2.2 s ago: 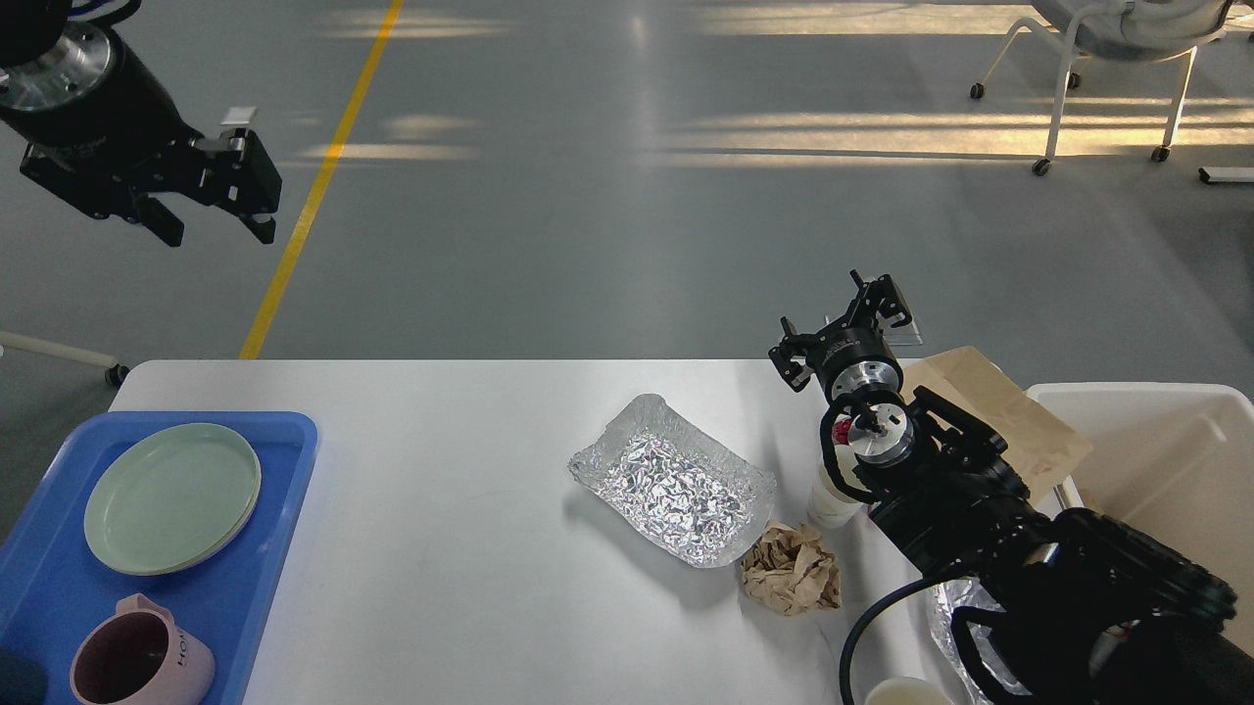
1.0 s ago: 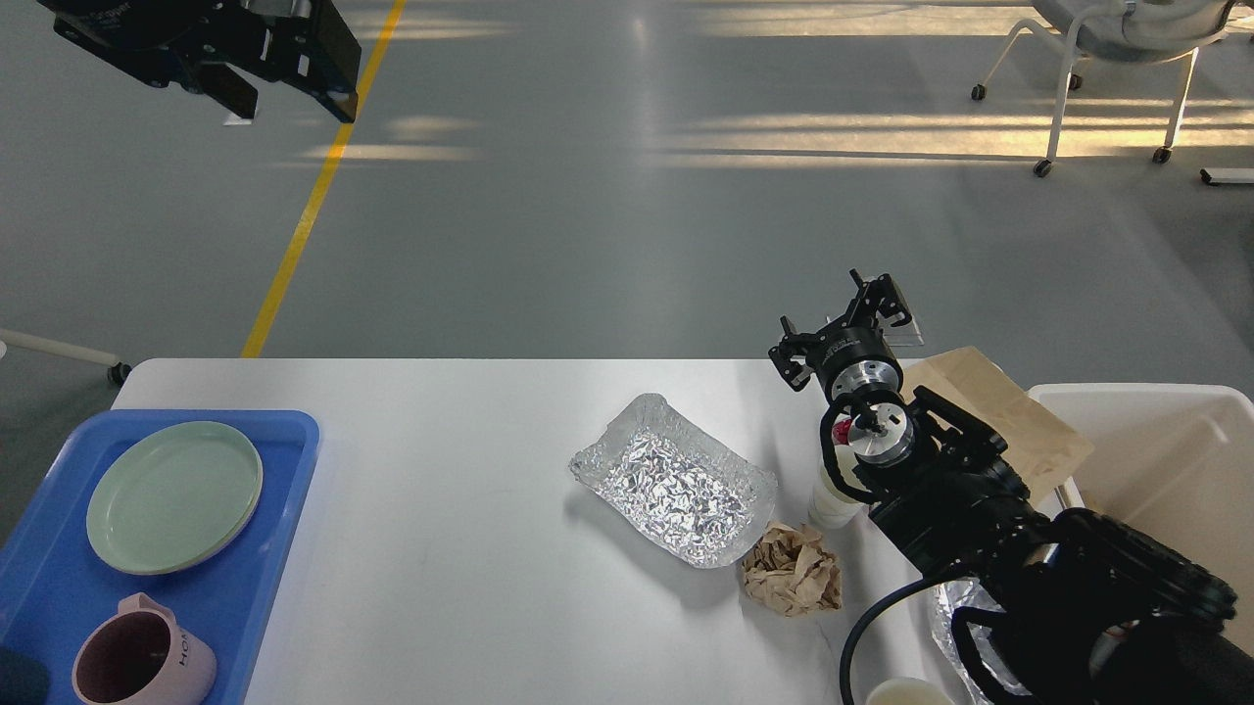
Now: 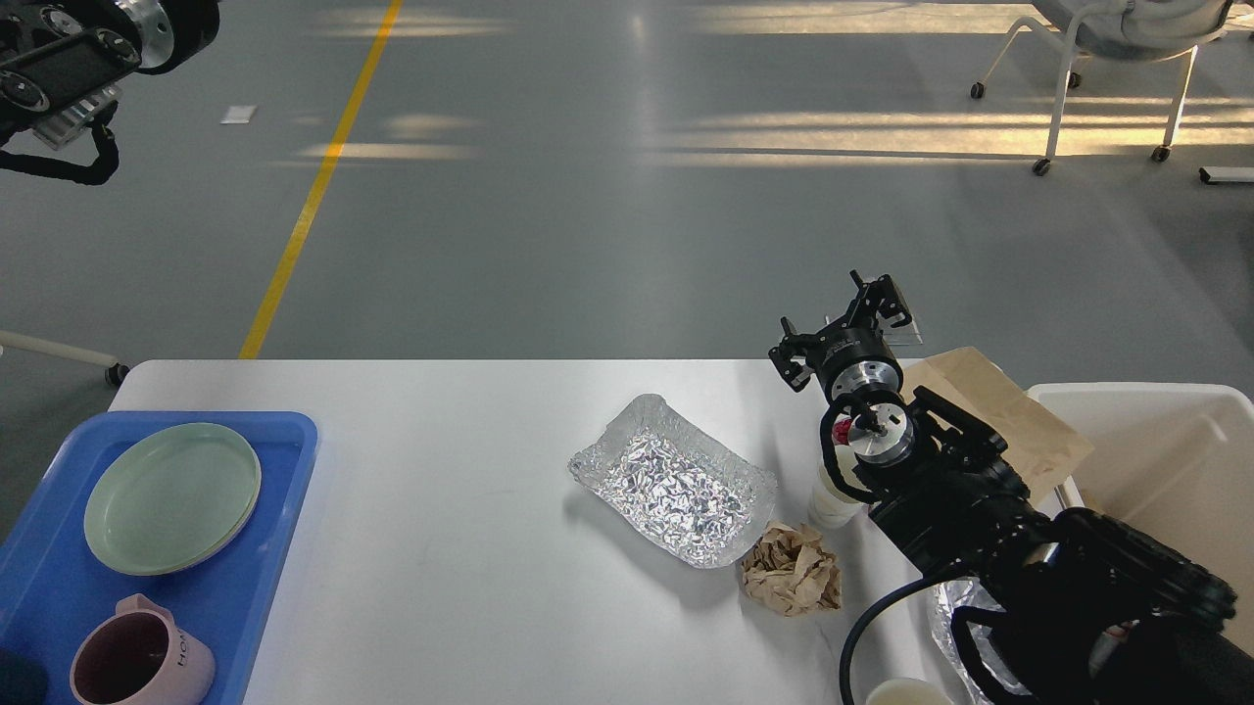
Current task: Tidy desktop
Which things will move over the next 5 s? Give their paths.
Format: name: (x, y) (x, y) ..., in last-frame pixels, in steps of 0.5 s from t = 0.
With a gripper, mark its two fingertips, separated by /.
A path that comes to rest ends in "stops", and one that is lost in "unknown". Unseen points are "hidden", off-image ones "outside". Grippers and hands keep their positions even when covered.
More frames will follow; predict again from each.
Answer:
robot's left gripper: outside outside outside outside/(223, 52) (203, 87)/(227, 165) (201, 175)/(234, 241) (209, 208)/(248, 271) (228, 208)/(278, 265) (275, 195)/(326, 247) (262, 190)/(318, 234) (267, 191)/(324, 235)

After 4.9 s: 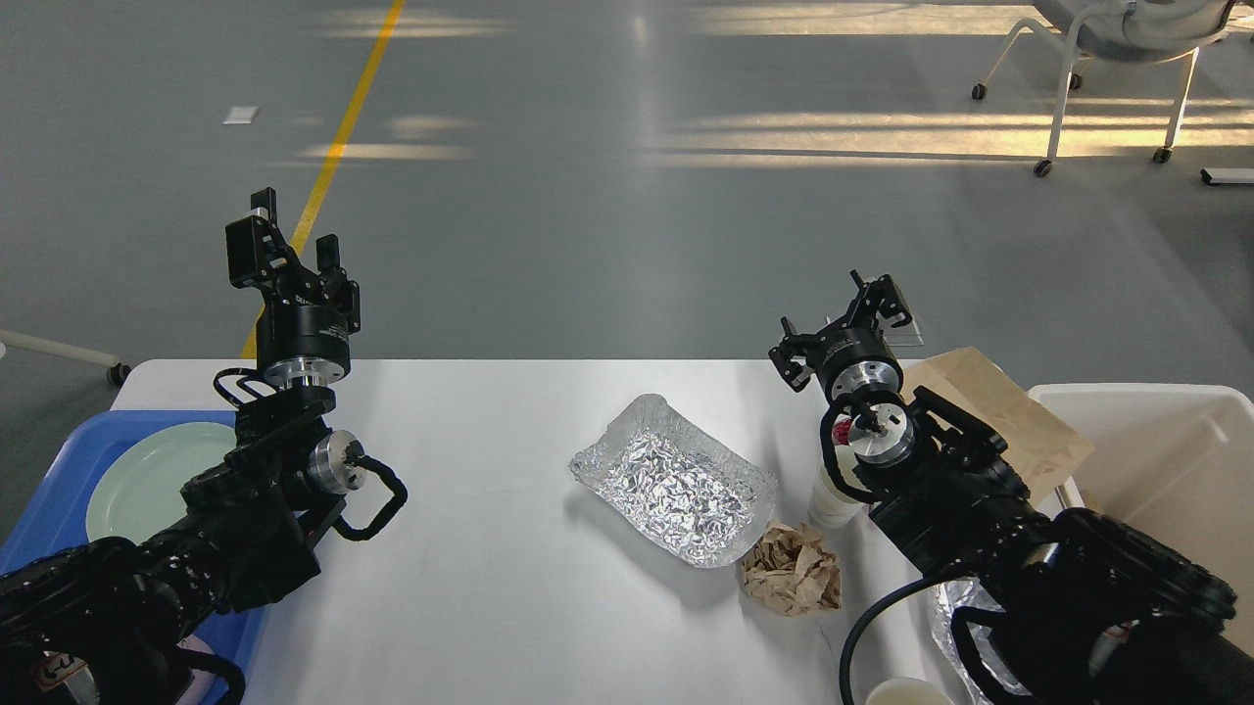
robot's right gripper: (854, 277)/(792, 320) (854, 277)/(792, 320) (853, 277)/(792, 320) (853, 277)/(792, 320) (853, 276)/(791, 319) (840, 169)/(790, 232) (830, 13)/(828, 98) outside outside outside outside

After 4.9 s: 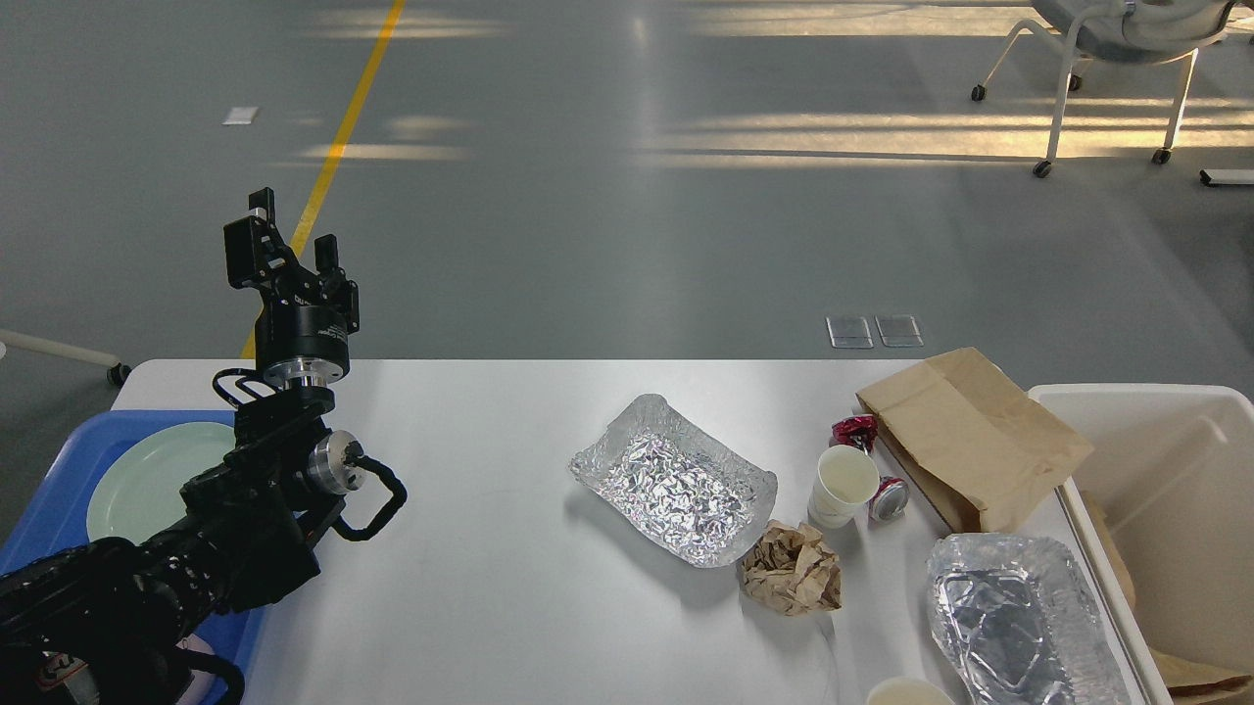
robot's right gripper: outside outside outside outside outside outside/(925, 12) (827, 267)/(908, 287) (820, 397)/(893, 402) (892, 404)/(966, 392) (975, 416)/(1051, 397) (990, 396)/(1066, 389)

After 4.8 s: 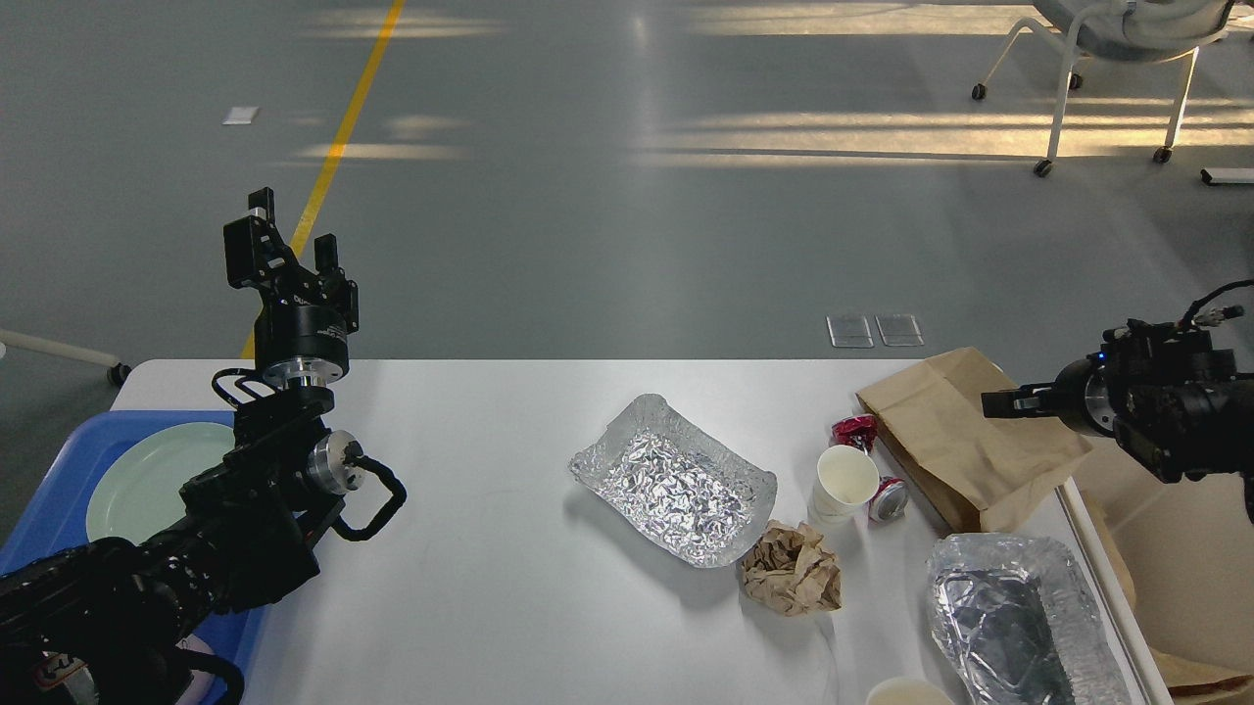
flat brown paper bag: (976, 439) (976, 439) (966, 439) (968, 423) (998, 282) (955, 82) (780, 12) (757, 36) (961, 274) (1130, 382) (1131, 493)
robot's right gripper: (995, 394)/(1072, 385) (998, 413)/(1055, 408) (1028, 416)/(1028, 416) (1027, 405)/(1027, 405) (1050, 256)/(1050, 256) (1023, 6)/(1023, 6) outside outside (1031, 250)/(1031, 250) (1175, 331)/(1175, 331) (1220, 403)/outside

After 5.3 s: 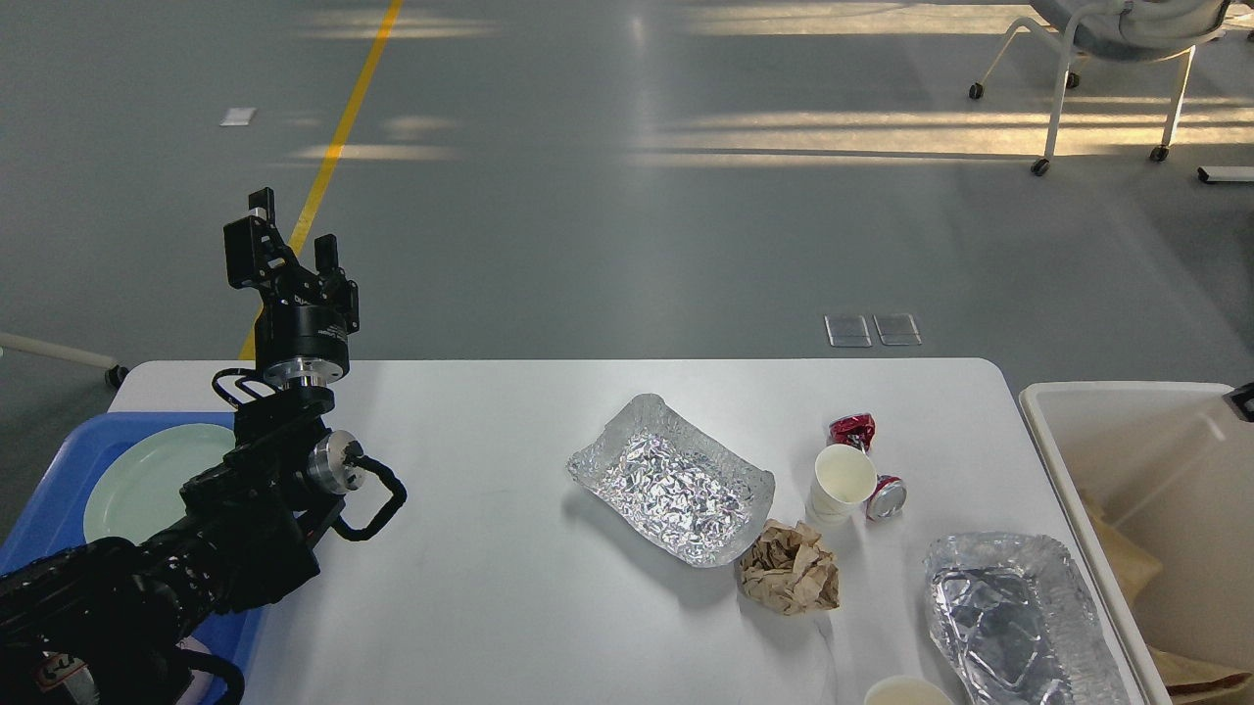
white paper cup: (843, 486) (843, 486) (843, 486) (843, 486) (843, 486) (843, 486) (843, 486) (843, 486) (853, 483) (854, 421) (814, 174)
robot's right gripper: (1233, 396)/outside (1060, 213)/(1147, 214) outside/(955, 20) outside (858, 13)/(936, 68) (833, 315)/(905, 337) (827, 426)/(889, 430) (854, 464)/(890, 460) (883, 477)/(883, 477) (878, 423)/(878, 423) (888, 161)/(888, 161)

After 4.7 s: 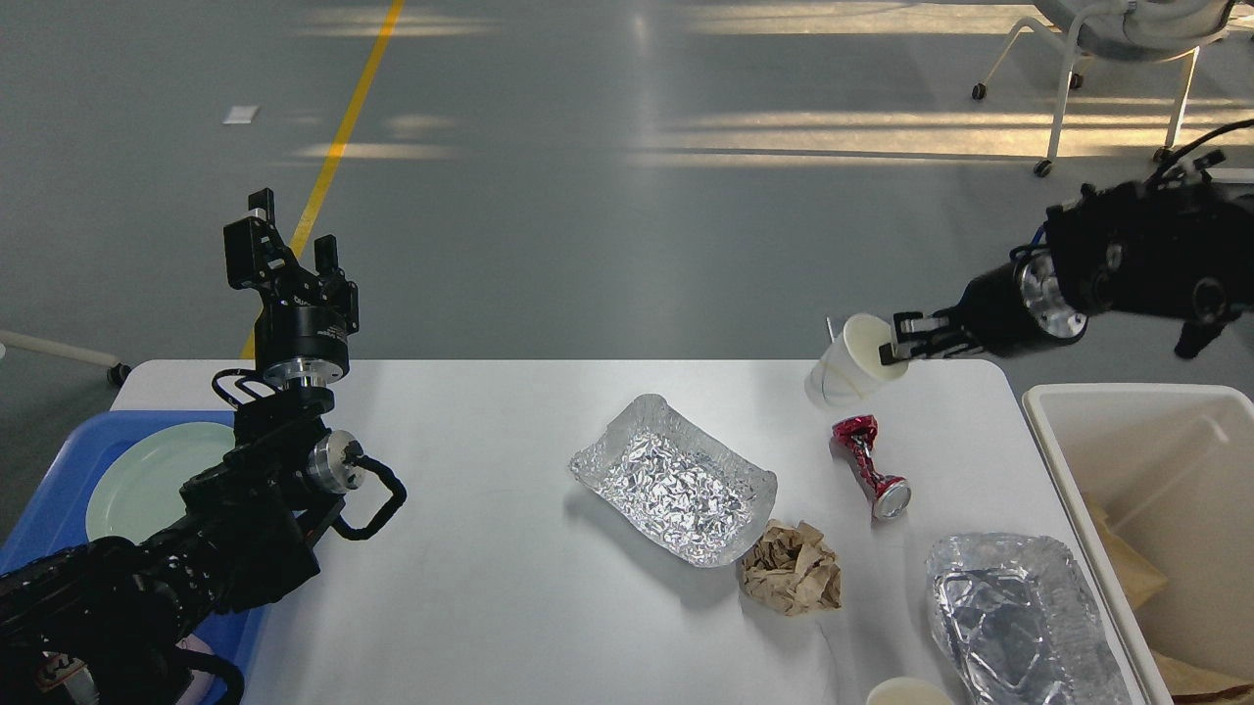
white paper cup: (854, 360) (780, 18) hidden hidden (1120, 387) hidden hidden hidden hidden hidden hidden
robot's right gripper: (885, 326)/(885, 326) outside outside (1015, 218)/(1015, 218) (1153, 375)/(1153, 375) (1156, 403)/(1248, 389) (1121, 289)/(1214, 288) (972, 123)/(1052, 148) outside outside outside

